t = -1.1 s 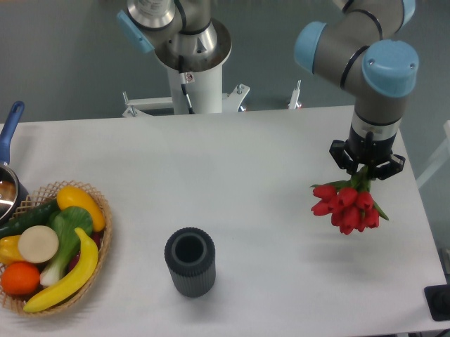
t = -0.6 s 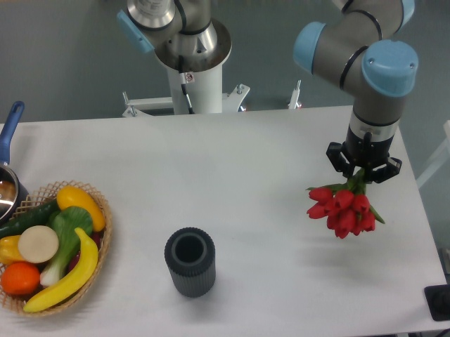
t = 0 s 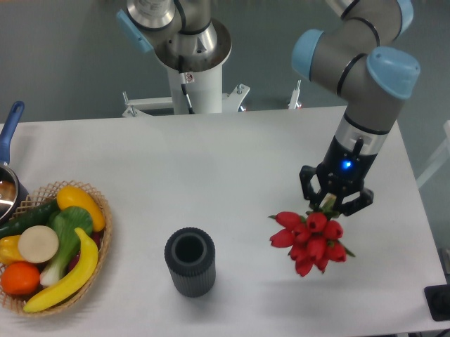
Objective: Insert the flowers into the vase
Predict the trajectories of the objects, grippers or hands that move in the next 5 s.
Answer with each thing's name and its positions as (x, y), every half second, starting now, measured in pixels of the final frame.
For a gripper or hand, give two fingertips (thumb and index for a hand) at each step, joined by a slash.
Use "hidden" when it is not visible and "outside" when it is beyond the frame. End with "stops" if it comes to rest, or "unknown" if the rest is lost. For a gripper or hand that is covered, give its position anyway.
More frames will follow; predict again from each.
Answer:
red tulip bouquet: (311, 238) (285, 256) (256, 214) (222, 171) (204, 182) (187, 196) (176, 220) (171, 228) (175, 238) (180, 240) (186, 242)
gripper: (316, 220)/(316, 220) (285, 248)/(285, 248) (256, 230)/(256, 230) (215, 192)/(215, 192) (190, 197)/(190, 197) (185, 209)/(185, 209) (173, 234)/(173, 234) (169, 233)/(168, 232) (176, 245)/(173, 241) (187, 252)/(175, 236) (213, 253)/(184, 216)

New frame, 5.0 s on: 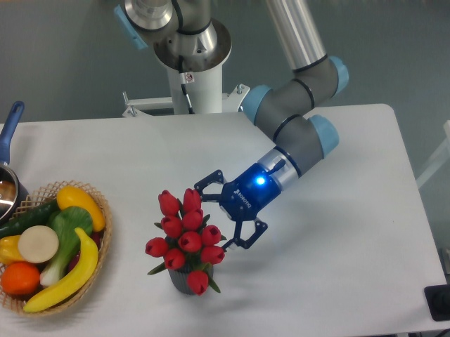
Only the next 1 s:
red tulip bouquet: (186, 242) (186, 242) (168, 211)
dark gray ribbed vase: (191, 260) (191, 260) (169, 232)
human hand: outside (184, 328)/(231, 304) (155, 256)/(197, 231)
gripper: (213, 253)/(184, 216) (263, 226)/(228, 195) (322, 172)/(278, 156)

